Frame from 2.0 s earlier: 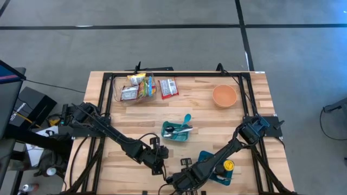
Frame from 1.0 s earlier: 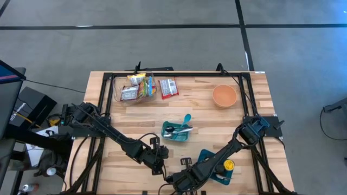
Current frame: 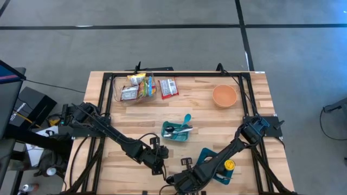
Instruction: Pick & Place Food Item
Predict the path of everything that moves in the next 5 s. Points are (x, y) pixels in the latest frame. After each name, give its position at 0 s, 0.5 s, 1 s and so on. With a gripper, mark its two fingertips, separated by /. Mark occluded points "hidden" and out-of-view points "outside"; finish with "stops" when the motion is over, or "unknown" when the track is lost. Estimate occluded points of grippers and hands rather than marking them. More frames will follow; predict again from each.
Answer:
black spoon: (182, 178) (181, 179) (183, 180) (188, 178) (190, 169) (186, 161) (181, 151) (176, 134) (175, 125) (175, 123) (175, 121)
robot's left gripper: (166, 156)/(166, 156) (166, 156)/(166, 156) (166, 156)/(166, 156) (166, 156)/(166, 156) (166, 152)/(166, 152) (156, 138)/(156, 138) (143, 127)/(143, 127) (137, 125)/(137, 125) (136, 133)/(136, 133) stops
robot's right gripper: (185, 178)/(185, 178) (183, 178)/(183, 178) (184, 179)/(184, 179) (191, 175)/(191, 175) (193, 168)/(193, 168) (190, 163)/(190, 163) (184, 149)/(184, 149) (180, 133)/(180, 133) (179, 125)/(179, 125) (175, 117)/(175, 117) (172, 117)/(172, 117)

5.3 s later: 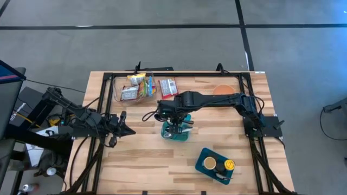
black spoon: (176, 120) (177, 123) (179, 125) (180, 127) stops
robot's right gripper: (174, 119)/(174, 119) (175, 123)/(175, 123) (178, 125)/(178, 125) (180, 126)/(180, 126) (180, 127)/(180, 126) (180, 127)/(180, 127) (180, 128)/(180, 128) (181, 129)/(181, 129) (180, 129)/(181, 128) stops

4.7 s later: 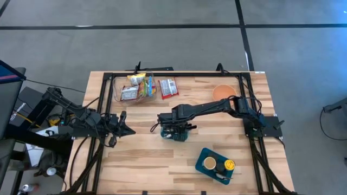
robot's right gripper: (180, 129)/(181, 126) (180, 129)/(180, 126) (177, 128)/(177, 125) (174, 130)/(174, 130) (168, 132)/(168, 132) (166, 136)/(166, 136) (168, 138)/(168, 138) (159, 142)/(159, 142) (159, 141)/(159, 141) (164, 137)/(164, 137) (176, 126)/(176, 126)

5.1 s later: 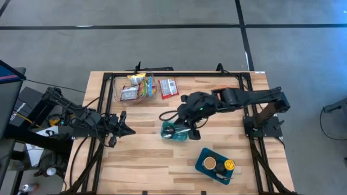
robot's right gripper: (176, 125)/(176, 125) (182, 127)/(182, 127) (198, 123)/(198, 123) (209, 109)/(209, 109) (221, 107)/(221, 107) (237, 106)/(237, 106) (247, 107)/(247, 107) (254, 107)/(254, 107) (242, 108)/(242, 108) (225, 114)/(225, 114) (219, 118)/(219, 118)

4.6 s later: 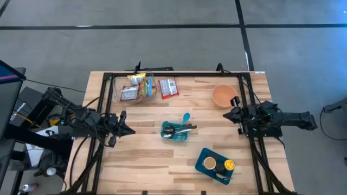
robot's left gripper: (136, 133)/(136, 133) (136, 133)/(136, 133) (136, 133)/(136, 133) (136, 133)/(136, 133) (136, 133)/(136, 133) (127, 123)/(127, 123) (116, 108)/(116, 108) (132, 107)/(132, 107) (155, 102)/(155, 102) (164, 88)/(164, 88) (165, 78)/(165, 78)

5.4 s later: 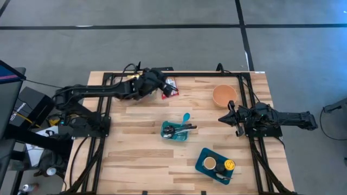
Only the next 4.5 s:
robot's left gripper: (167, 76)/(167, 76) (174, 77)/(174, 77) (171, 83)/(171, 83) (170, 82)/(170, 82) (174, 82)/(174, 82) (172, 91)/(172, 91) (169, 89)/(171, 91) (168, 82)/(173, 87) (168, 84)/(172, 88) (167, 86)/(172, 90)

